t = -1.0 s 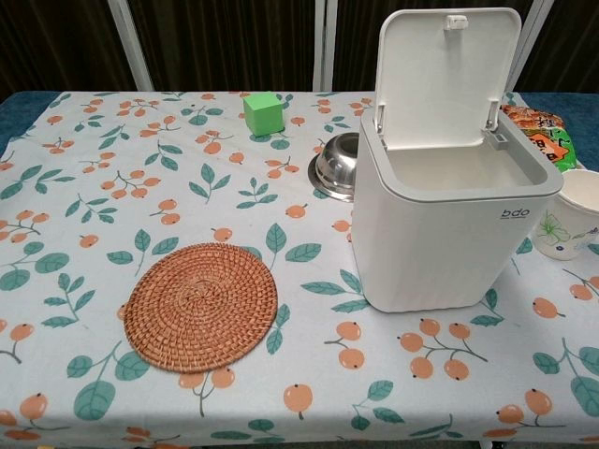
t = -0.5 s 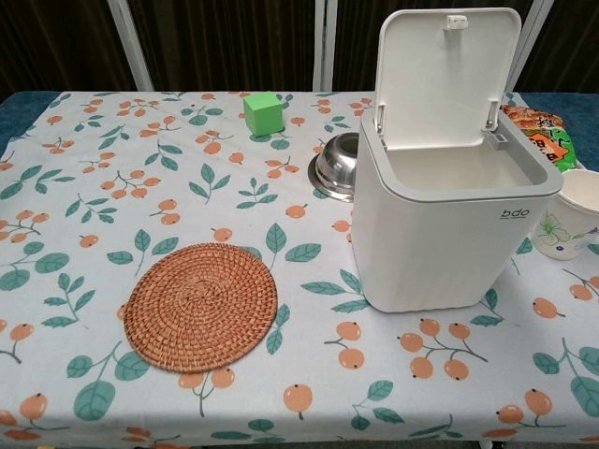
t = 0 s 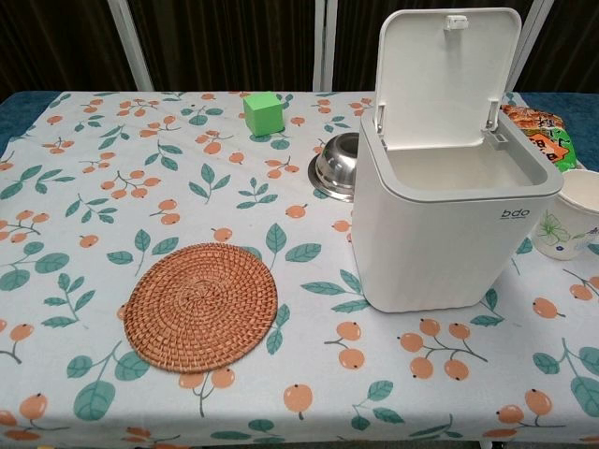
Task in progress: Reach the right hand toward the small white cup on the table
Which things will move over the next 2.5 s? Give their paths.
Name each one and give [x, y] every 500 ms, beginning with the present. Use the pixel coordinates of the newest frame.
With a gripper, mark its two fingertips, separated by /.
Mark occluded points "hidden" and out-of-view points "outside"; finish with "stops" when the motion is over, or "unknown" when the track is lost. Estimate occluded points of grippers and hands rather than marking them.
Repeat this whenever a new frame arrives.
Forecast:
white paper cup with flower print: [572, 214] [572, 214] [572, 216] [597, 152] [547, 88] hidden
black robot gripper: outside [543, 155]/[585, 250] [543, 160]/[578, 239] outside [495, 38]/[549, 102] [507, 8]/[507, 131]

